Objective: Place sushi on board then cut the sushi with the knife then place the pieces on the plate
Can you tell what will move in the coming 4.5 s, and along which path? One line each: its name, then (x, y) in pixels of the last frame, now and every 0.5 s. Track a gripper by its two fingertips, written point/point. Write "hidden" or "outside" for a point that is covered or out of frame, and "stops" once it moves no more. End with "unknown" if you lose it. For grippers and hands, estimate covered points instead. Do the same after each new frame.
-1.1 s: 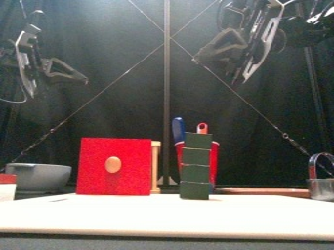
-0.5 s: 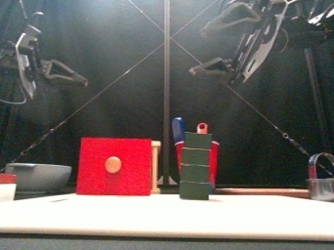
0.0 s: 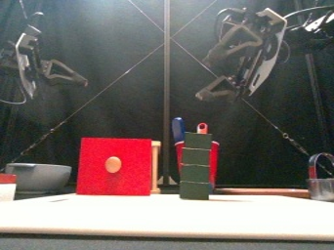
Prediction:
green toy sushi roll: (196, 166) (196, 166) (195, 172) (192, 183) (191, 187) stops
robot's left gripper: (80, 82)/(80, 82) (80, 82)/(80, 82) (80, 83)/(80, 83) (79, 84)/(79, 84) (79, 85)/(79, 85) (79, 85)/(79, 85) (79, 86)/(79, 86) (78, 88)/(78, 88) (76, 93)/(76, 93) (72, 102)/(72, 102)
robot's right gripper: (210, 52)/(201, 83) (210, 100)/(205, 126) (201, 105)/(196, 133) (208, 82)/(199, 119) (215, 74)/(207, 108) (226, 99)/(231, 111) (230, 91)/(233, 104) (221, 114)/(223, 128) (200, 128)/(203, 143) (196, 125)/(199, 141)

